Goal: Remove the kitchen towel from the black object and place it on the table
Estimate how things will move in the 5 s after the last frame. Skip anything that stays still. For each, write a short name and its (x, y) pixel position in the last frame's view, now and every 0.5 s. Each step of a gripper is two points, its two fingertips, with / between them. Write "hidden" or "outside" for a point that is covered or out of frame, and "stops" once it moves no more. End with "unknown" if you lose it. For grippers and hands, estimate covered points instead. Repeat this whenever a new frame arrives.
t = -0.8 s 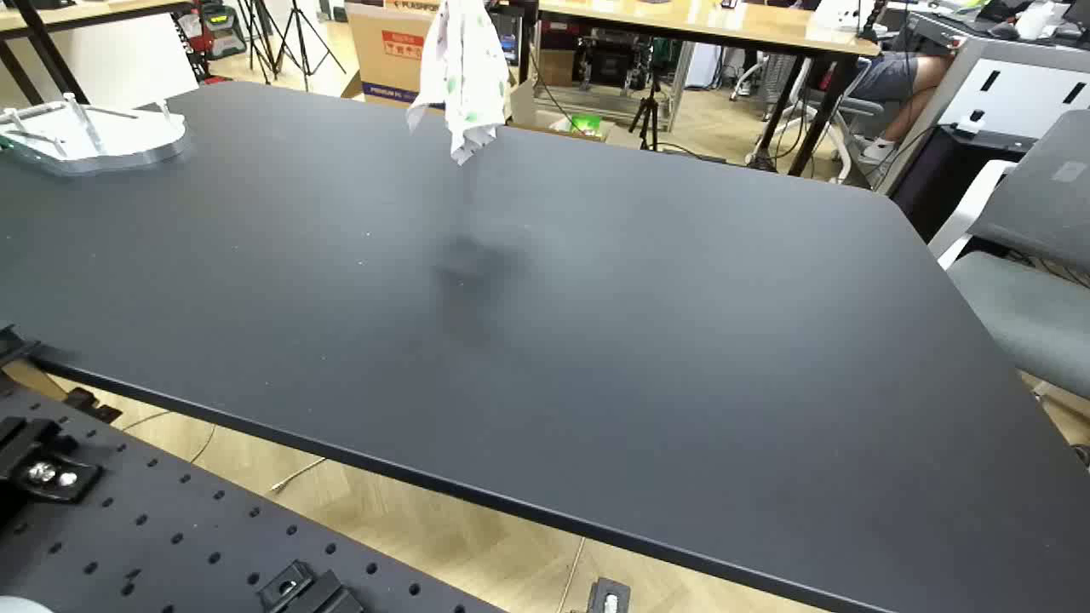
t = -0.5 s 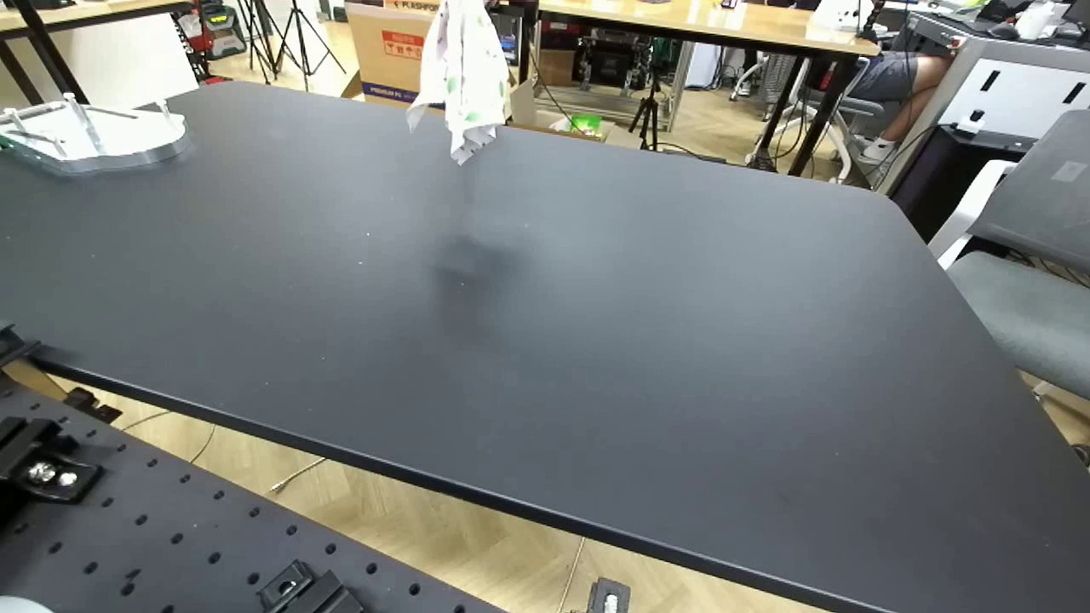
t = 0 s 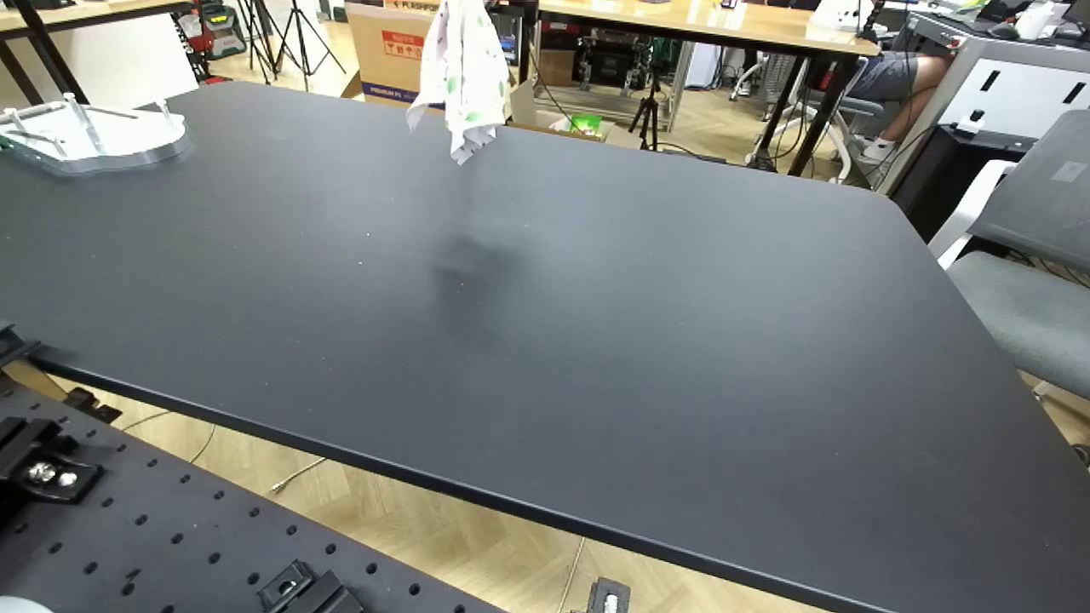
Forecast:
white floral kitchen towel: (463, 73) (463, 73) (463, 73) (463, 73) (463, 73) (463, 73) (464, 74) (452, 66) (429, 51) (407, 37) (417, 66)

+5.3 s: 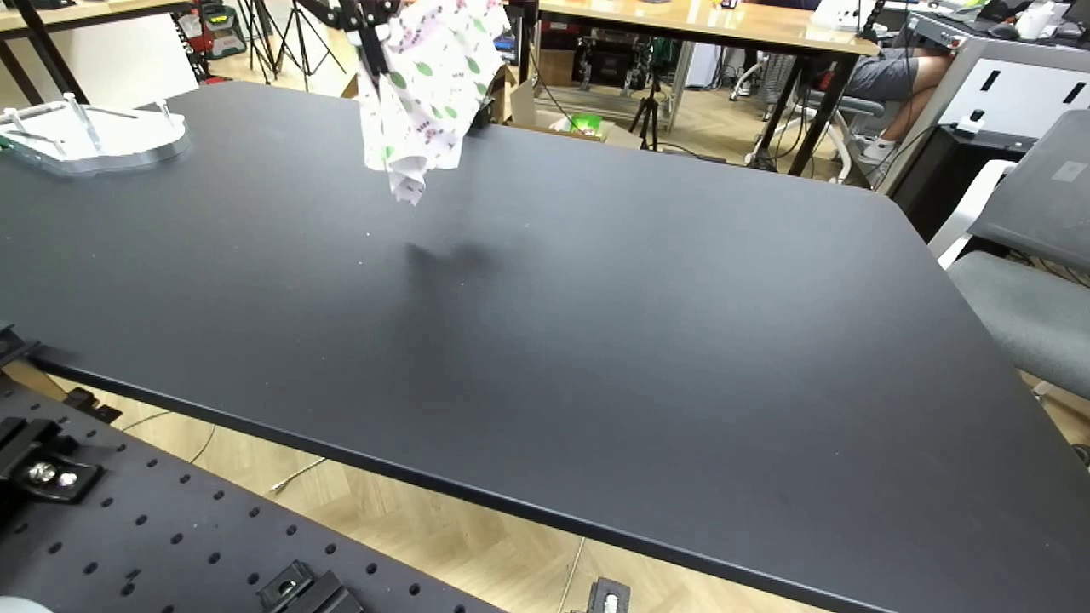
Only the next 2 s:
white floral kitchen towel: (426, 87) (412, 157) (400, 187) (397, 192) (395, 196)
black two-finger gripper: (375, 78)/(383, 73) (372, 124)/(382, 121) (344, 124)/(371, 118) (309, 105)/(362, 96) (283, 92)/(354, 80)

